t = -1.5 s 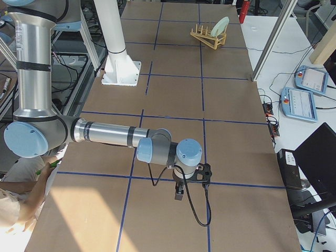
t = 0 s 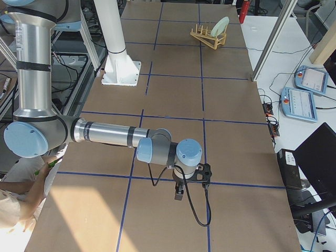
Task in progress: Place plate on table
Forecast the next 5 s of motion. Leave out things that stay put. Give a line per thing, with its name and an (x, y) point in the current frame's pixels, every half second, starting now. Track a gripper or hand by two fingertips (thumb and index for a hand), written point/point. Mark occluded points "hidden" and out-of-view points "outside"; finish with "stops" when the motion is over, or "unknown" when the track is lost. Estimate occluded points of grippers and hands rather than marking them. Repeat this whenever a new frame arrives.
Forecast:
pale green plate: (220, 27) (220, 27) (220, 27) (220, 27) (220, 27) (220, 25) (222, 15) (220, 19) (212, 29) (193, 42) (183, 51)
right gripper: outside outside (219, 8)/(221, 7) (221, 12)/(223, 10) (223, 15)/(225, 14) (225, 17)/(227, 15) (229, 6)/(231, 5) (228, 10)/(230, 8) (221, 22)/(222, 21) (201, 44)/(202, 43) (190, 57)/(191, 55)
hand on the right: (47, 163)/(52, 167) (46, 163)/(52, 167) (46, 163)/(51, 167) (45, 163)/(51, 168) (45, 163)/(51, 168) (45, 163)/(50, 168) (45, 163)/(50, 168) (45, 163)/(50, 168) (45, 163)/(50, 168) (43, 163)/(50, 166) (40, 163)/(49, 166)

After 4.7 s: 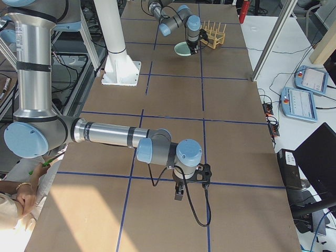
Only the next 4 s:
pale green plate: (185, 49) (182, 52) (180, 56) stops
green-handled stick: (47, 163) (46, 162) (46, 161) (45, 162) (45, 163) (46, 166) stops
right gripper: (192, 55)/(193, 52) (189, 59)/(190, 57) (187, 60)/(188, 58) (201, 40)/(202, 39) (206, 13)/(208, 12) outside outside outside outside
hand on the left: (24, 205)/(22, 216) (17, 206)/(14, 217) (10, 206)/(7, 218) (2, 208)/(1, 219) outside outside (38, 165)/(41, 162) (39, 179)/(43, 177) (40, 172)/(44, 168)

